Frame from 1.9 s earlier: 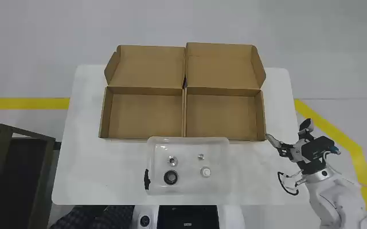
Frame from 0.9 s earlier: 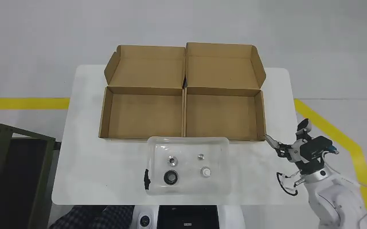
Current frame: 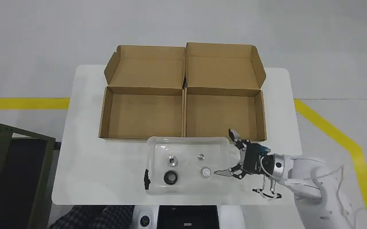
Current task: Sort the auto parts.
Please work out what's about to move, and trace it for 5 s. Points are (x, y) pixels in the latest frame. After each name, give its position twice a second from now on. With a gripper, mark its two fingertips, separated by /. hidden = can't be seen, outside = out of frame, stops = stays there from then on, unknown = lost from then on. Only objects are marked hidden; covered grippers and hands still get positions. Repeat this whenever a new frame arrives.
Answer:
small white bottle: (205, 172) (205, 172) (205, 172) (205, 172) (205, 172) (205, 172) (209, 153) (225, 118) (228, 106) (226, 101) (215, 102)
robot's right gripper: (215, 174)/(226, 131) (209, 183)/(213, 141) (208, 182)/(212, 142) (204, 182)/(206, 149) (202, 180)/(202, 161) (199, 177)/(199, 165) (204, 159)/(206, 146) (222, 118)/(228, 107) (230, 101)/(237, 92) (221, 103)/(229, 93) (208, 102)/(216, 93)

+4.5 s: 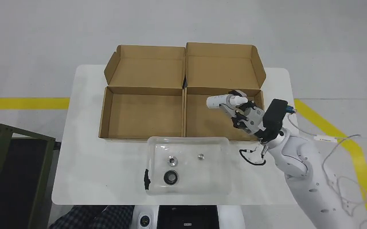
small white bottle: (226, 101) (215, 102) (205, 103) (200, 104) stops
robot's right gripper: (221, 103)/(229, 93) (208, 102)/(216, 93) (198, 103)/(204, 96) (195, 103)/(202, 96) (191, 110)/(210, 89) (188, 132)/(208, 97) (187, 169)/(199, 128) (192, 183)/(199, 142) (197, 176)/(205, 140) (197, 168)/(202, 147) (198, 160)/(199, 155)

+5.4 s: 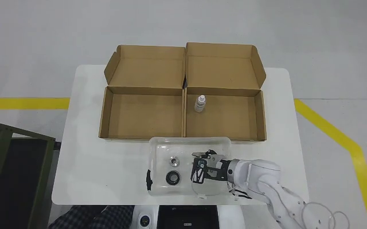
small vial with silver cap: (198, 157) (194, 149) (202, 129) (209, 123) (215, 117) (216, 111) (216, 107) (214, 105) stops
robot's right gripper: (193, 159)/(194, 156) (186, 156)/(187, 152) (203, 128)/(204, 125) (219, 117)/(220, 113) (215, 116)/(216, 112) (213, 110)/(215, 107) (213, 106)/(214, 104) (210, 104)/(212, 102) (205, 107)/(214, 96) (203, 113)/(217, 93) (191, 147)/(203, 118)

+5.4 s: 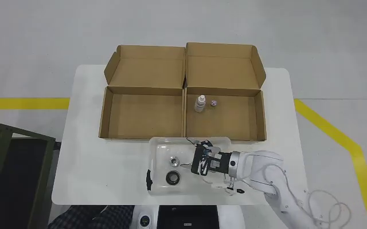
silver metal bushing: (174, 161) (174, 161) (174, 161) (174, 161) (173, 161) (172, 159) (175, 150) (195, 135) (216, 127) (202, 128) (184, 127)
robot's right gripper: (181, 167)/(188, 138) (179, 170)/(183, 147) (180, 166)/(184, 147) (175, 168)/(178, 148) (170, 170)/(173, 151) (169, 165)/(170, 155) (169, 155)/(171, 144) (188, 137)/(192, 123) (212, 132)/(217, 116) (207, 131)/(212, 116) (177, 131)/(181, 118)

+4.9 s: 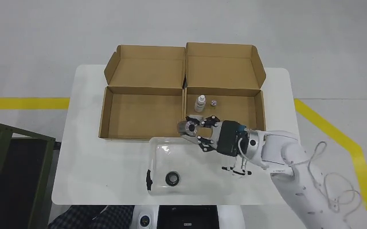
silver metal bushing: (188, 128) (170, 123) (166, 105) (165, 104) (165, 105) stops
robot's right gripper: (182, 132)/(186, 119) (164, 127)/(168, 116) (161, 107)/(166, 98) (162, 103)/(166, 95) (161, 105)/(166, 97) (161, 108)/(167, 99) (155, 109)/(162, 94) (144, 129)/(150, 109) (151, 164)/(153, 141) (172, 176)/(172, 155) (178, 186)/(177, 165)

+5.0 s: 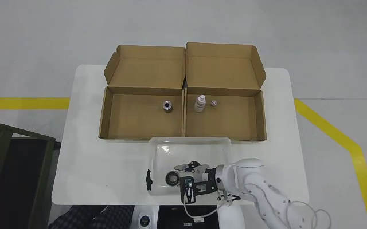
black bearing ring: (173, 179) (172, 179) (171, 179) (169, 179) (171, 169) (174, 159) (177, 149) (184, 138) (188, 132) (186, 128) (174, 123)
robot's right gripper: (178, 186)/(177, 165) (175, 186)/(174, 164) (171, 188)/(168, 163) (168, 185)/(166, 168) (166, 181)/(165, 164) (168, 171)/(169, 151) (173, 158)/(175, 137) (178, 148)/(182, 127) (181, 143)/(187, 121) (180, 138)/(185, 116) (166, 129)/(172, 110)

